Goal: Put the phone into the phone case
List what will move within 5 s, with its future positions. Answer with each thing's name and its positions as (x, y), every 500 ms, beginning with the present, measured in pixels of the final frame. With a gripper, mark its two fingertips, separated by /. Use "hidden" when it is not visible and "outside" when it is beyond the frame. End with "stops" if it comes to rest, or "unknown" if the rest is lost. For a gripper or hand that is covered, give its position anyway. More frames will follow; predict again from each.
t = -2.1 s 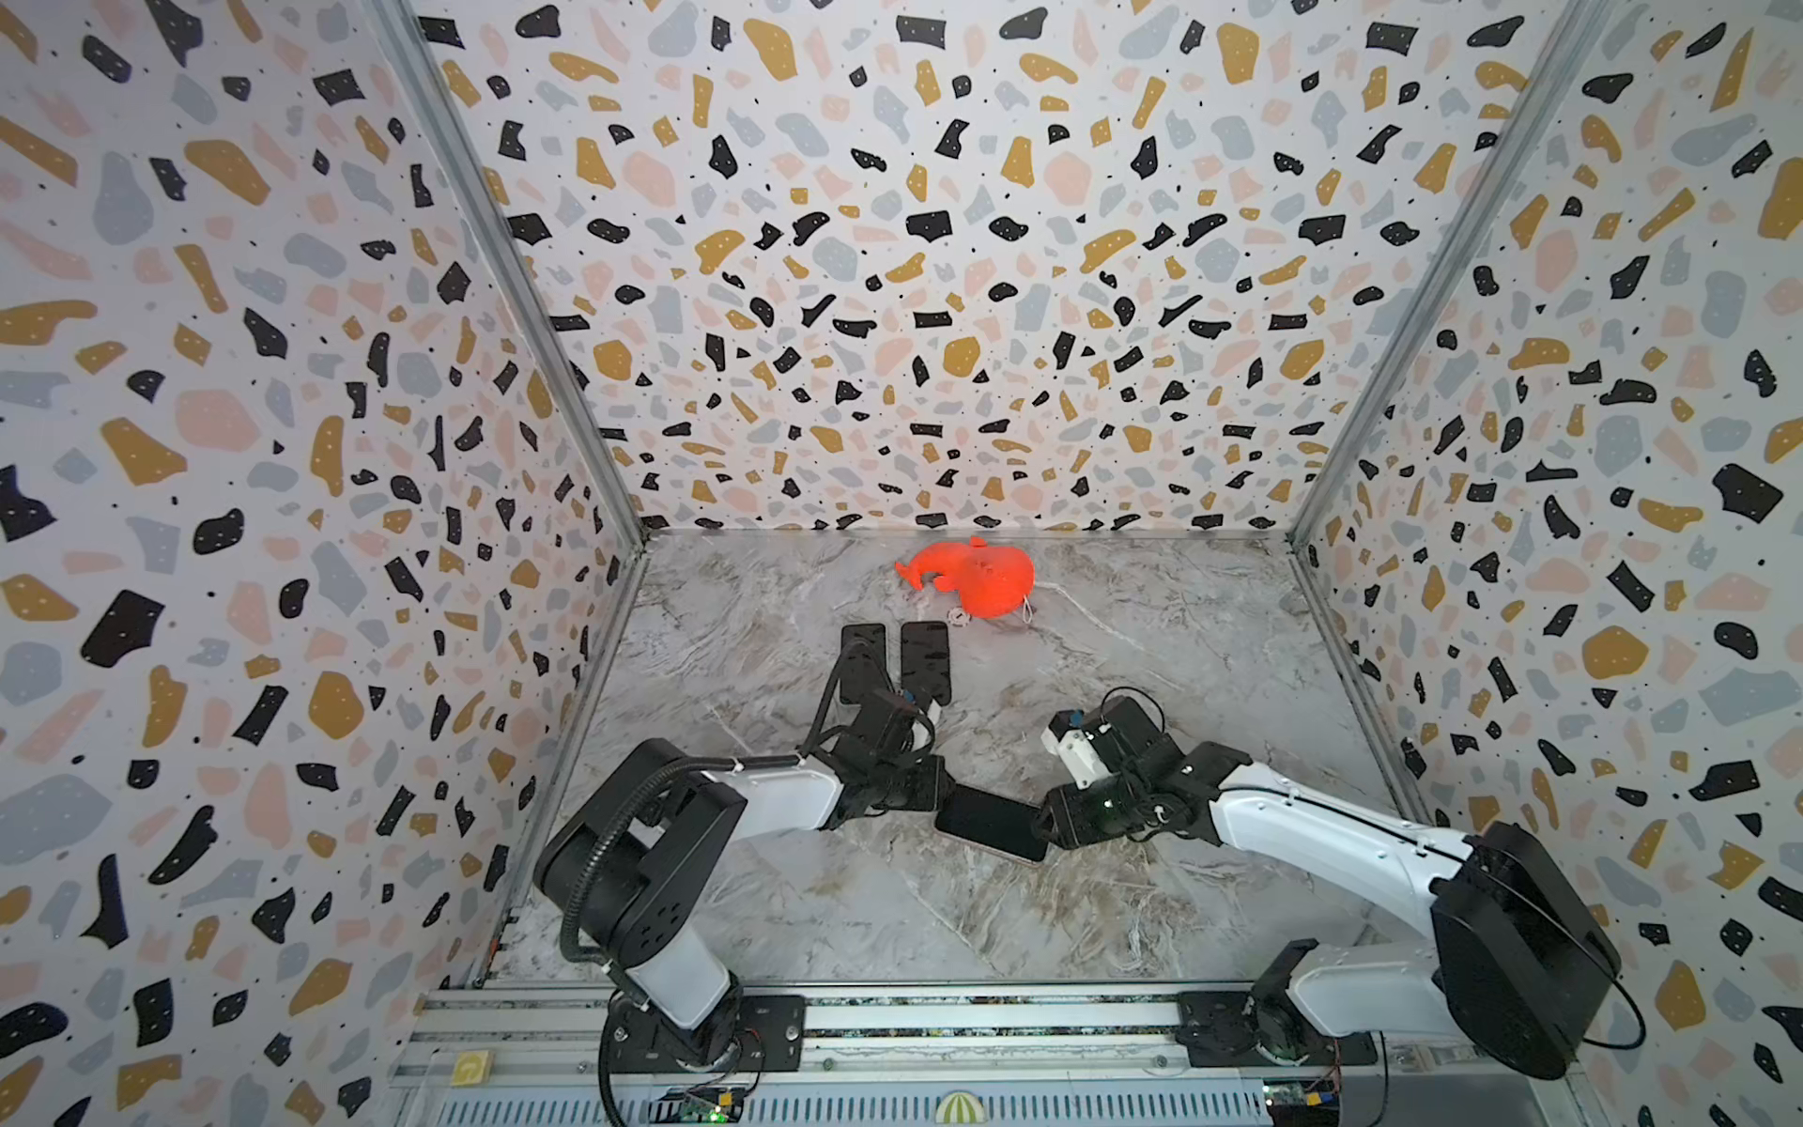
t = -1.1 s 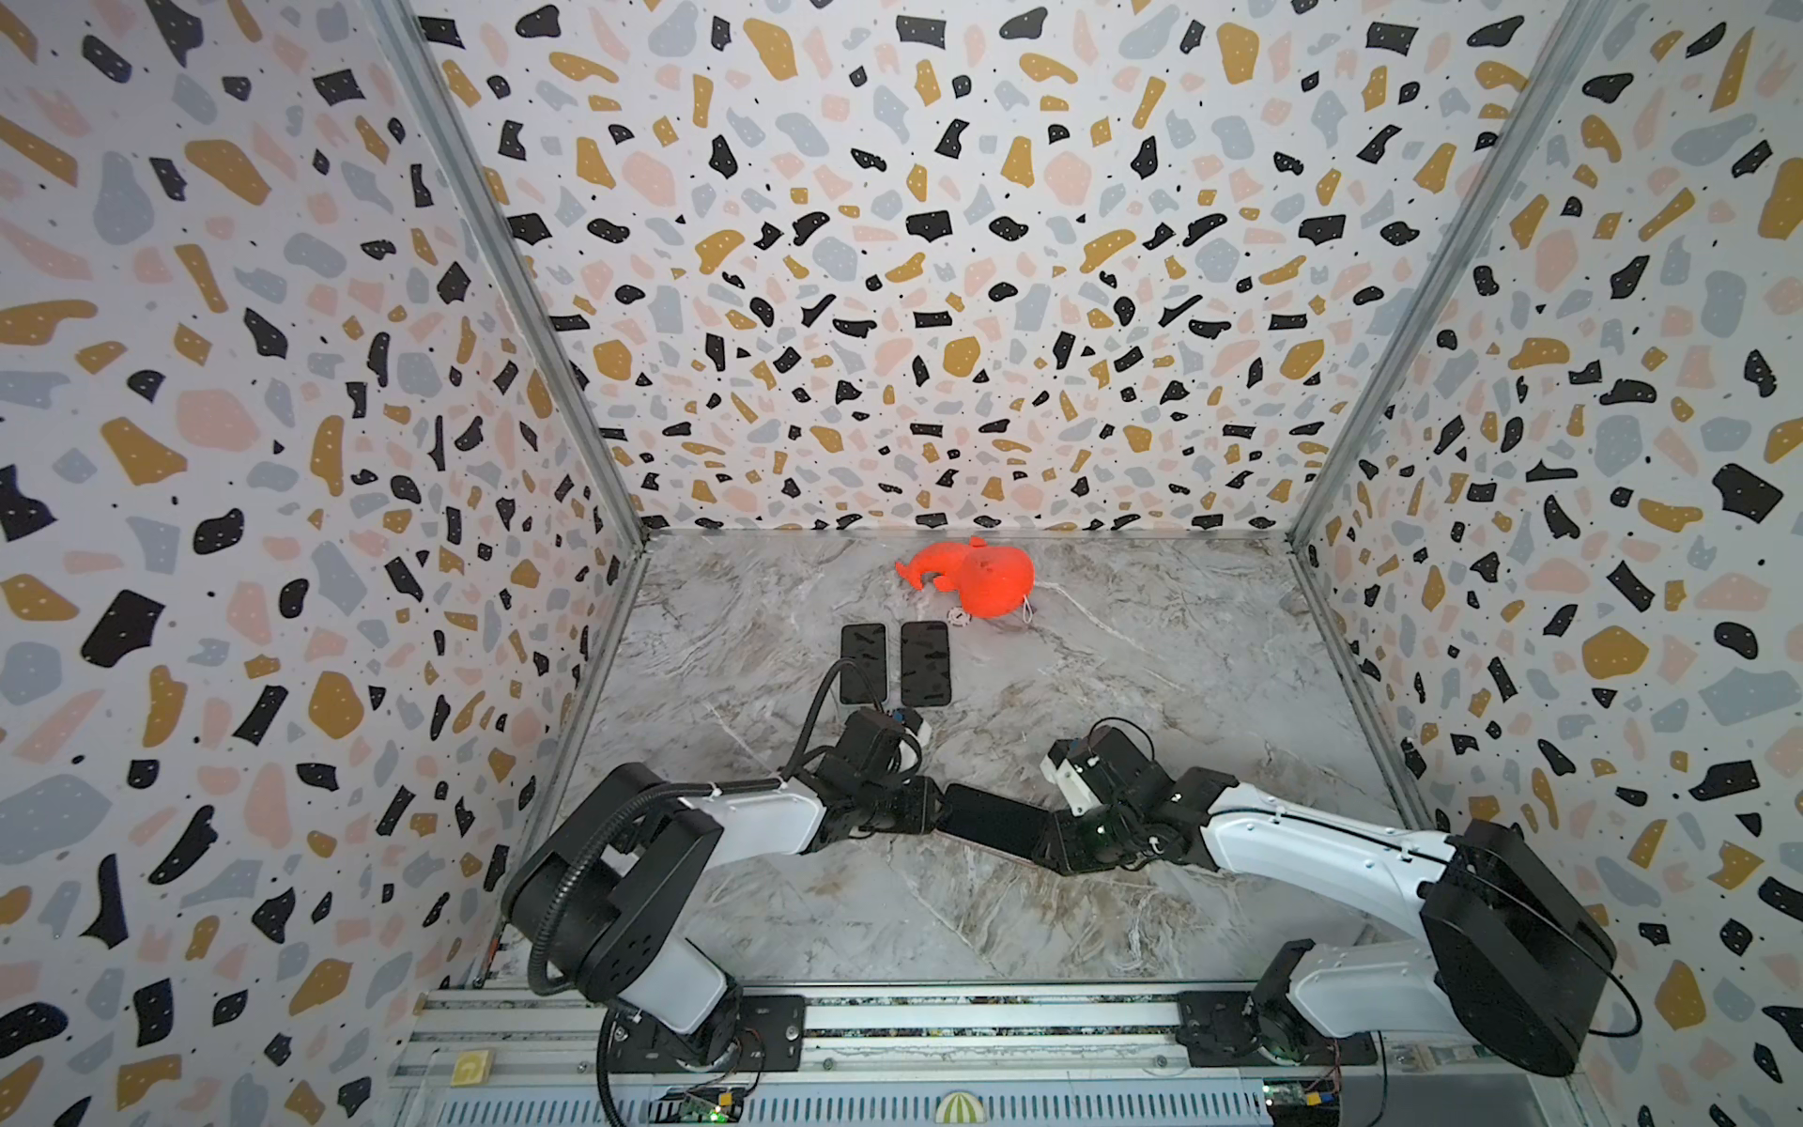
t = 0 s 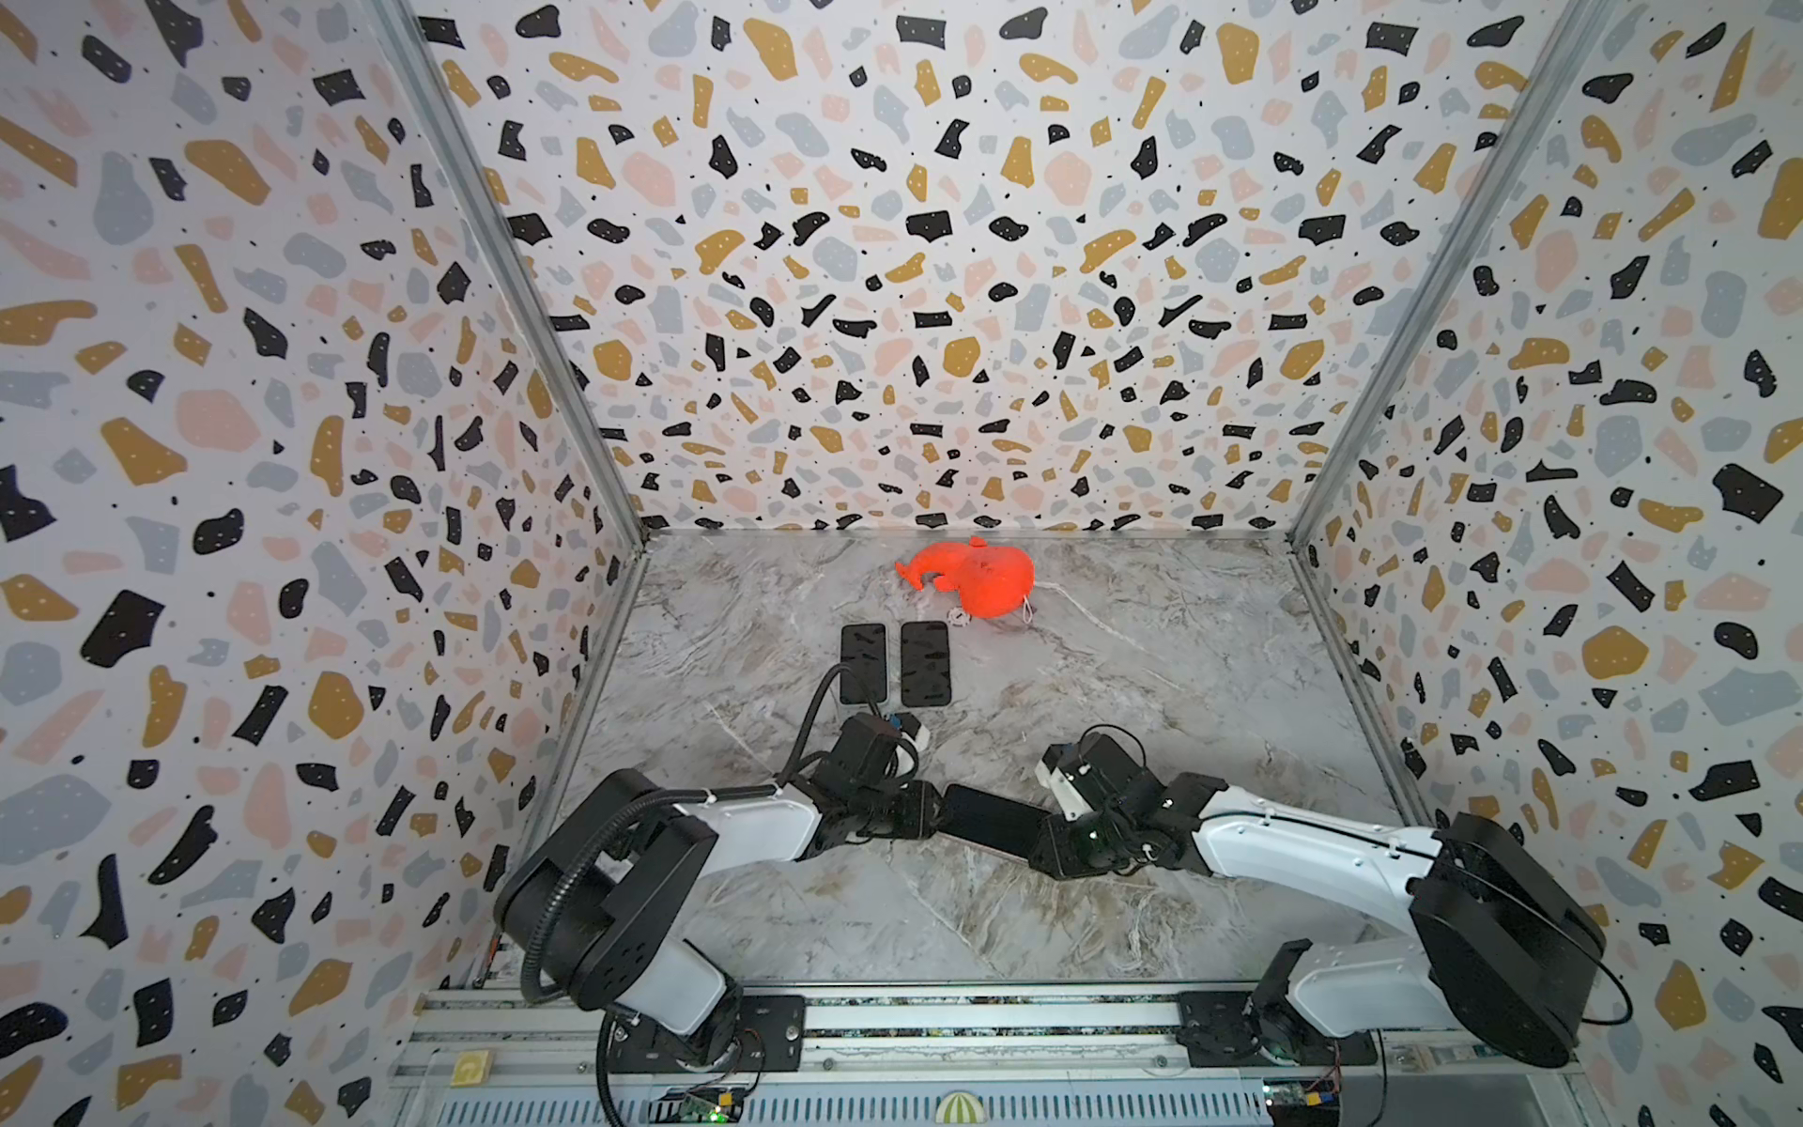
robot's left gripper: (935, 816)/(952, 816) (934, 819)/(954, 820) (936, 820)/(956, 821) (935, 817)/(954, 818) (926, 816)/(959, 818) (932, 846)/(968, 849) (958, 842)/(989, 845) (976, 819)/(997, 822) (961, 847)/(982, 848) stops
robot's right gripper: (1027, 858)/(1039, 857) (1037, 849)/(1052, 850) (1028, 857)/(1041, 858) (1028, 861)/(1036, 861) (1025, 858)/(1035, 857) (1019, 799)/(1039, 796) (1018, 821)/(1037, 818) (1011, 856)/(1028, 853) stops

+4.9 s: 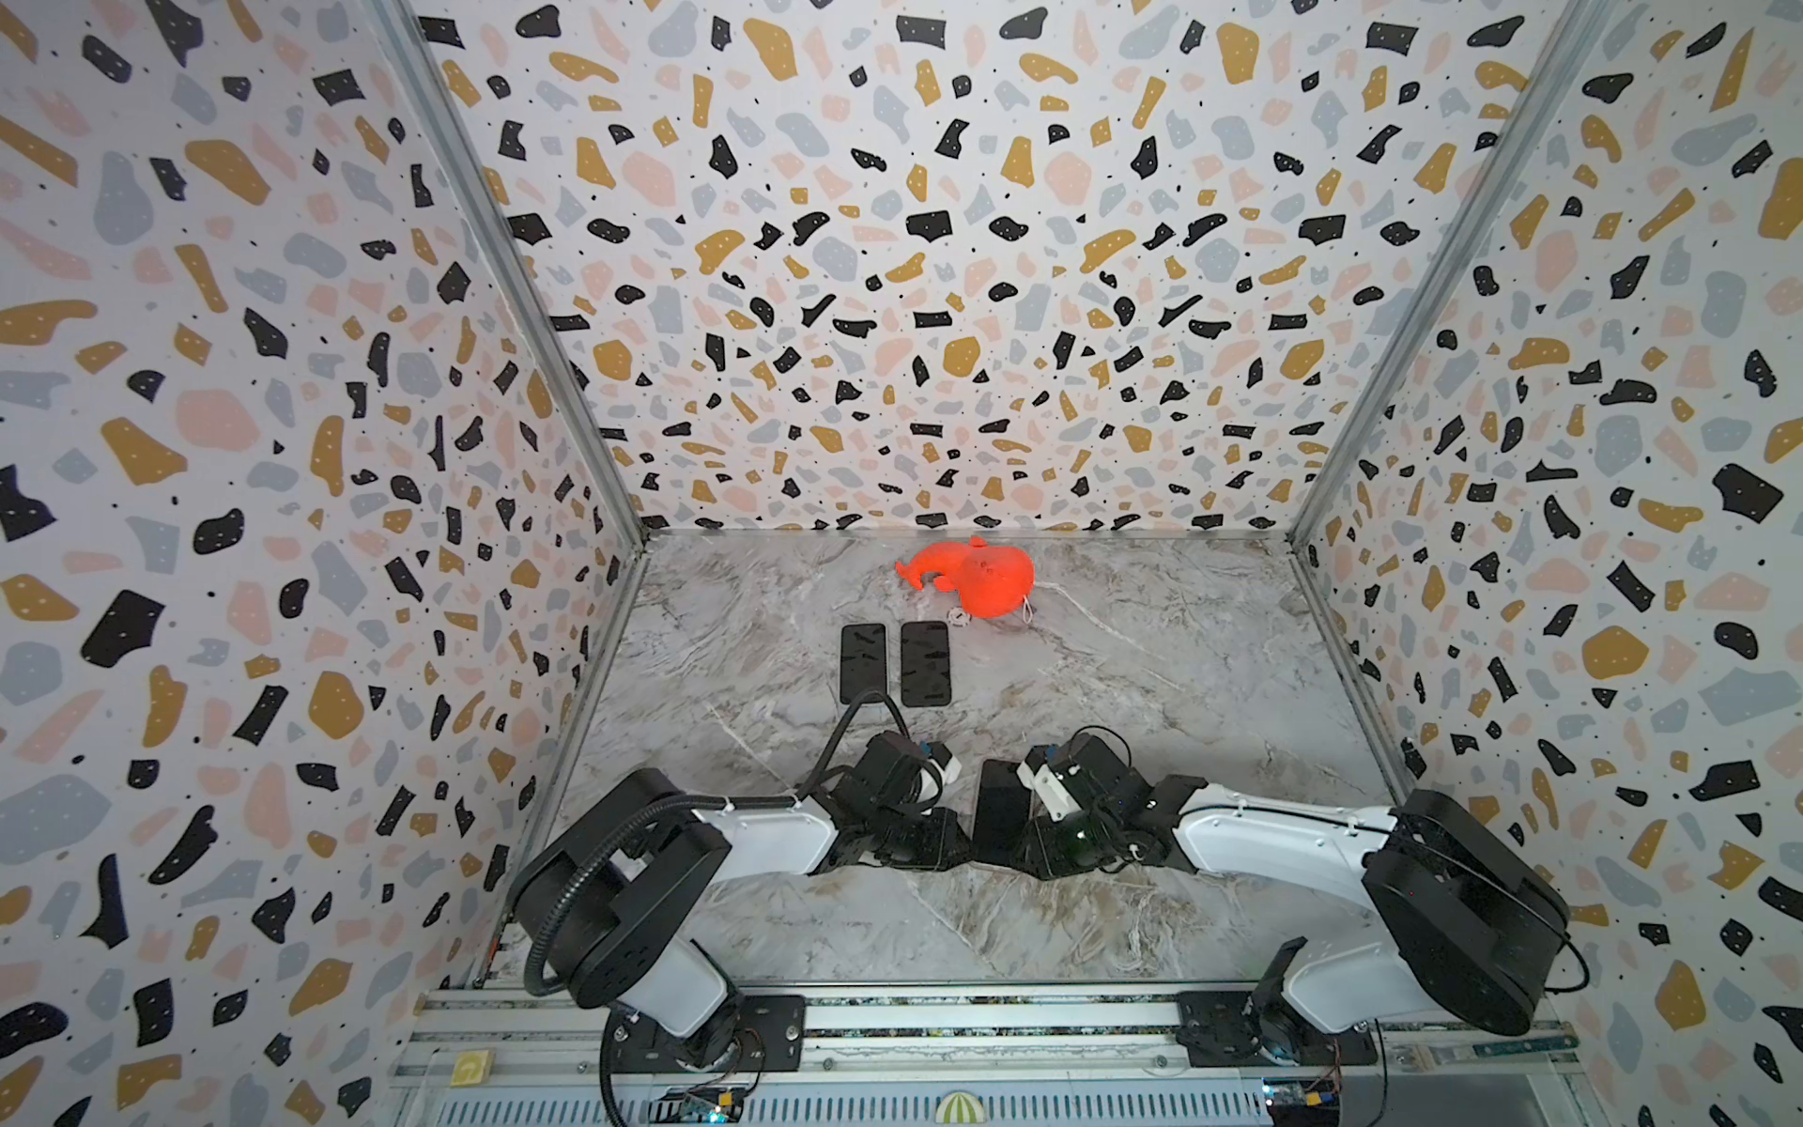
robot's right gripper: (1007, 860)/(1023, 857) (1007, 861)/(1023, 859) (1009, 850)/(1025, 848) (1013, 837)/(1026, 837) (1032, 824)/(1045, 825) (1036, 840)/(1046, 840) stops

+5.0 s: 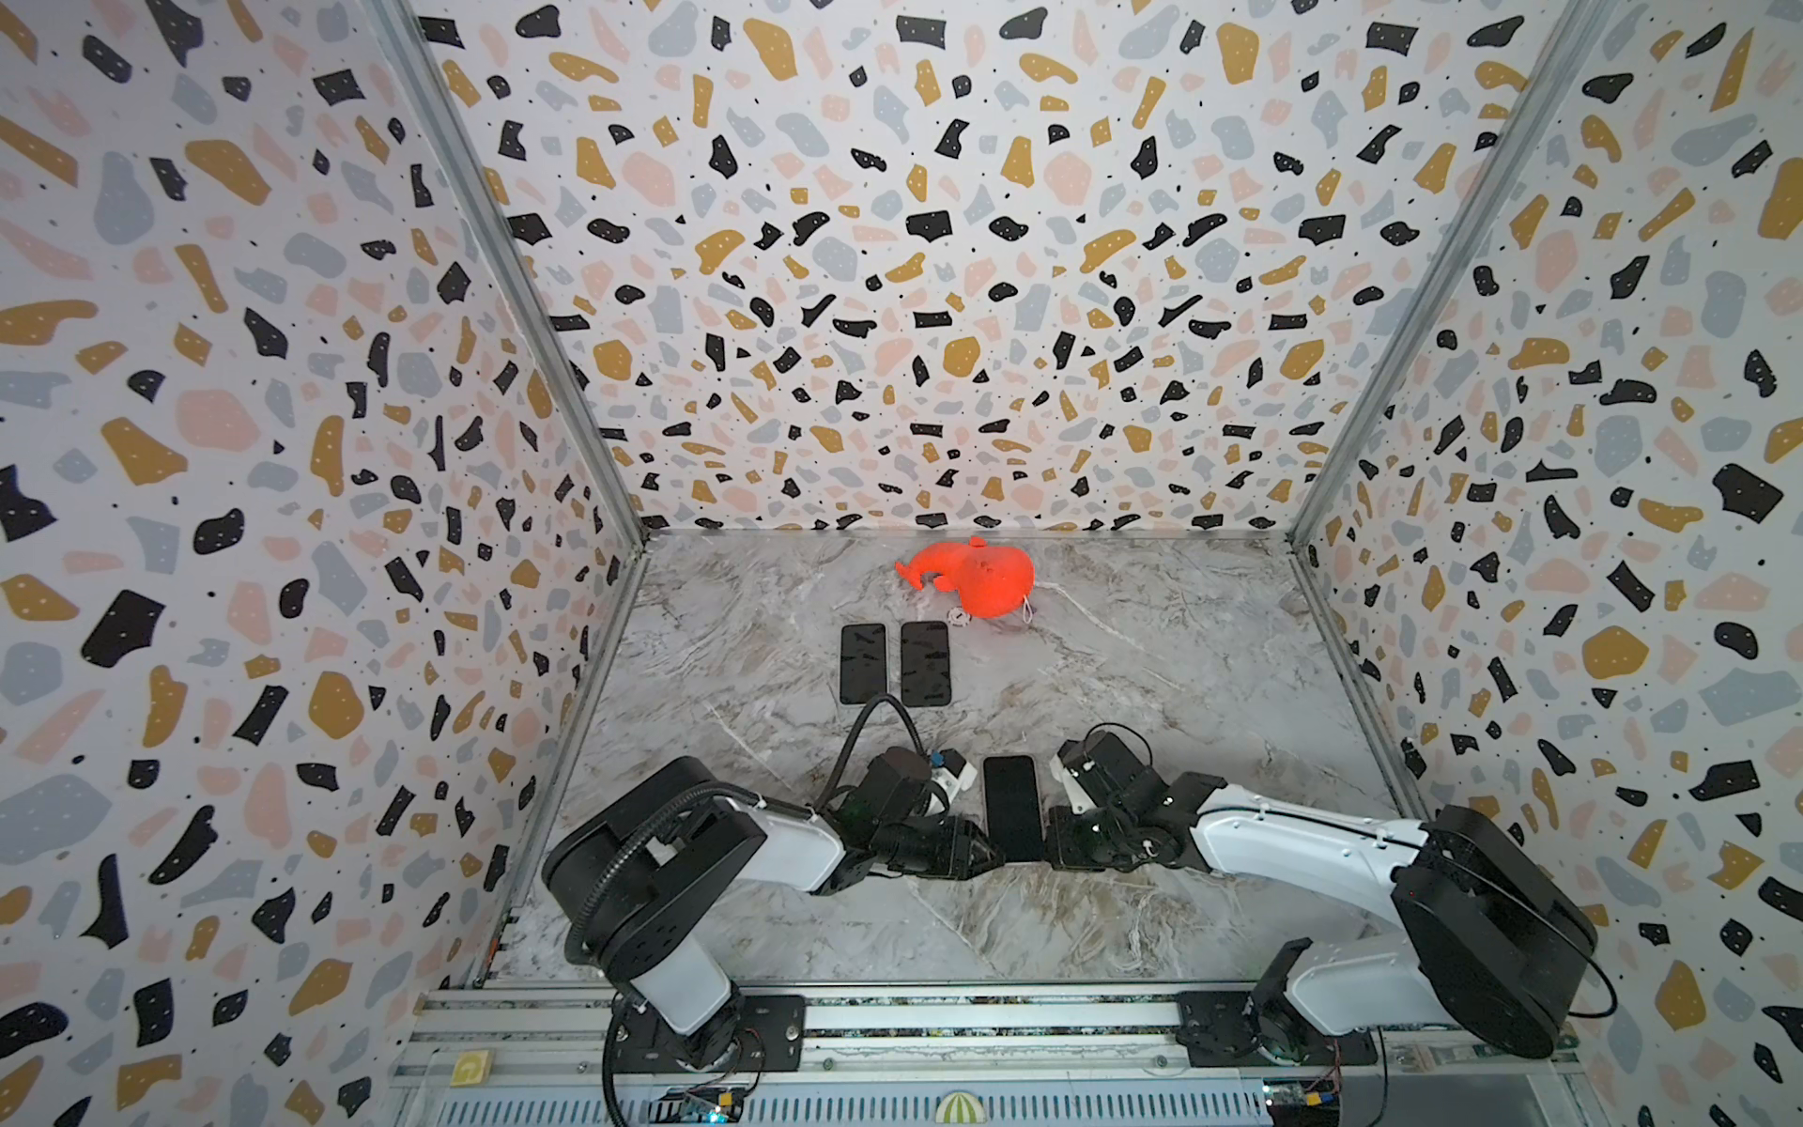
black phone in case: (1011, 809) (1011, 809) (1011, 809) (1011, 809) (1011, 809) (1011, 809) (1011, 809) (1014, 794) (1027, 722) (1009, 669) (1003, 660)
robot's left gripper: (986, 862)/(1003, 863) (958, 856)/(981, 857) (960, 859)/(983, 860) (960, 859)/(982, 860) (957, 854)/(980, 855) (925, 818)/(960, 817) (892, 810)/(937, 807) (891, 809)/(935, 805) (892, 756)/(936, 751) (873, 706)/(918, 696) (873, 712)/(917, 702)
robot's right gripper: (1037, 851)/(1041, 851) (1036, 832)/(1053, 832) (1030, 843)/(1043, 843) (1036, 851)/(1041, 851) (1039, 849)/(1042, 849) (1002, 822)/(1059, 819) (980, 827)/(1044, 822) (982, 823)/(1033, 820) (1006, 743)/(1056, 743) (986, 668)/(1030, 666) (980, 668)/(1024, 666)

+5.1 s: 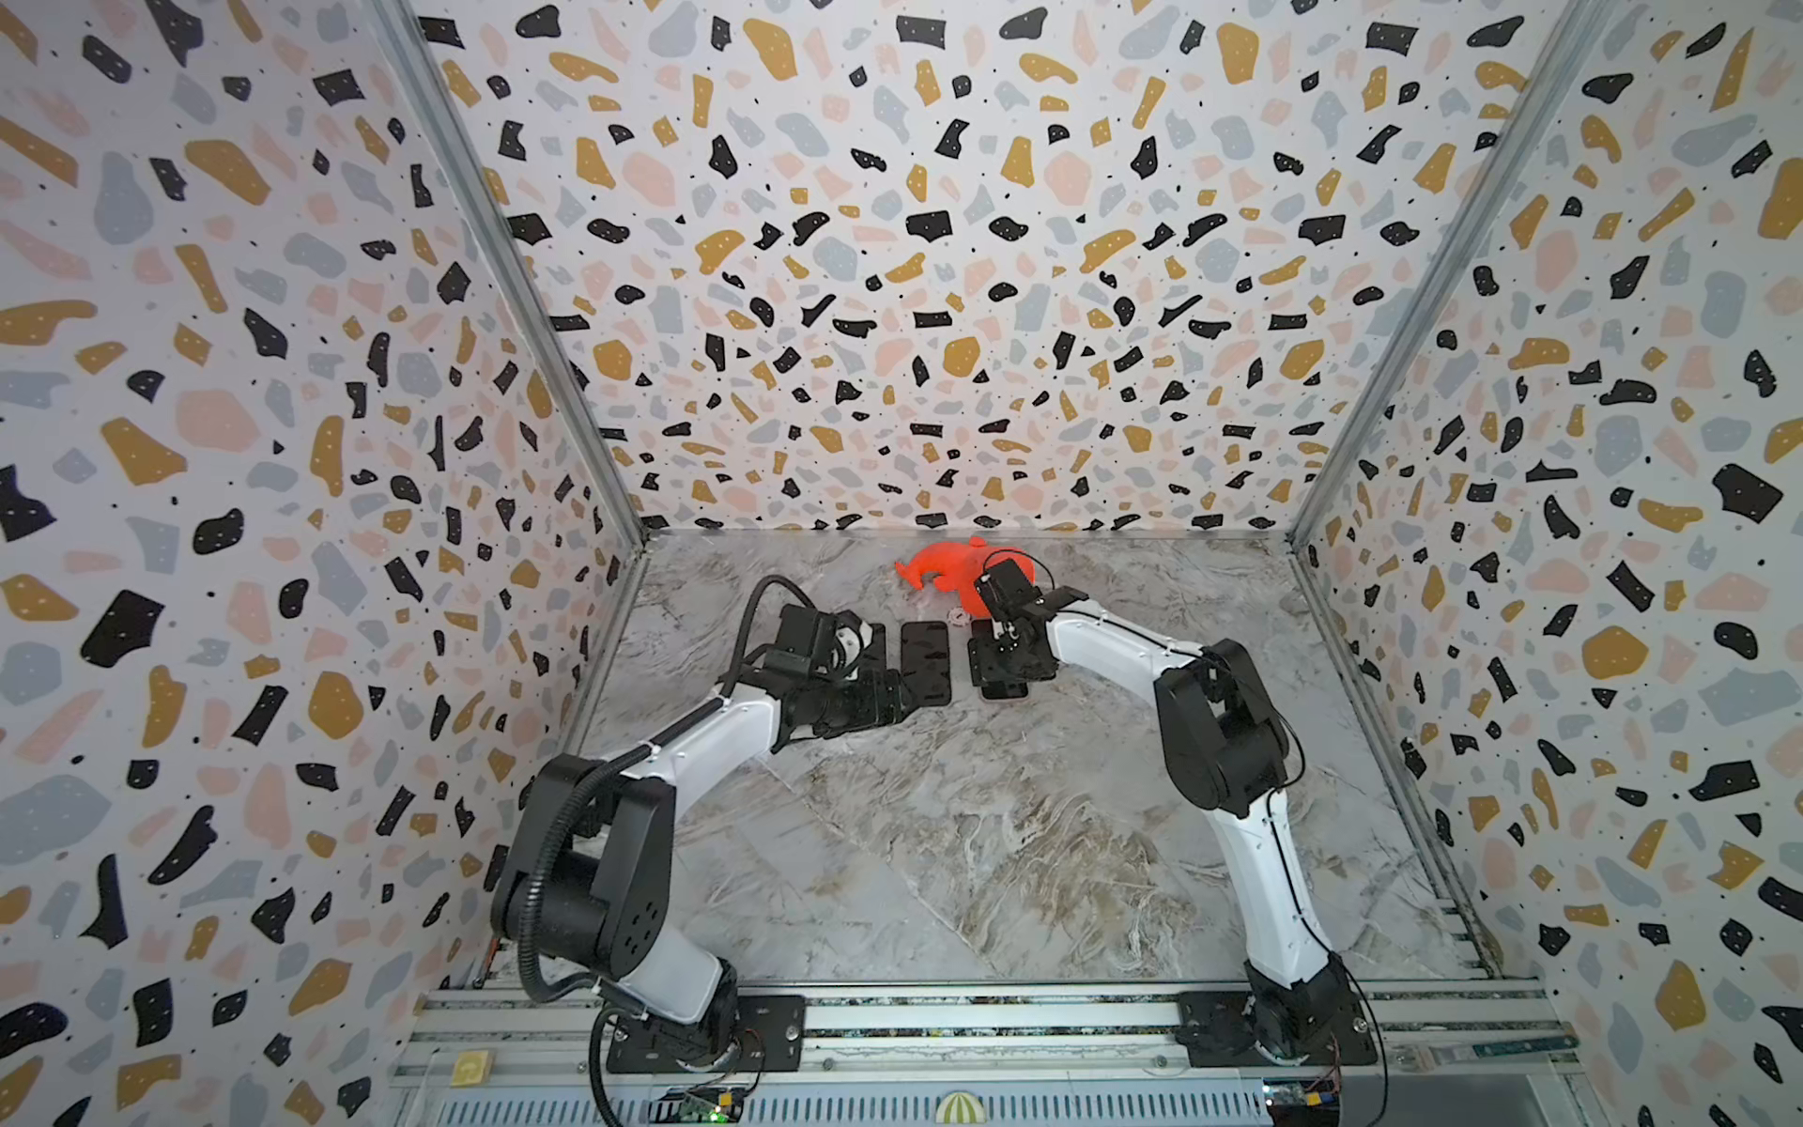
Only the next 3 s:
robot's left gripper: (872, 714)/(917, 703) (865, 721)/(913, 711) (794, 691)/(862, 681) (693, 722)/(768, 710) (700, 693)/(769, 681) (701, 689)/(772, 675) (682, 698)/(755, 690)
robot's right gripper: (979, 666)/(1023, 664) (977, 660)/(1025, 663) (1006, 669)/(1070, 667) (1190, 696)/(1255, 697) (1205, 677)/(1275, 679) (1183, 689)/(1252, 686) (1177, 685)/(1246, 680)

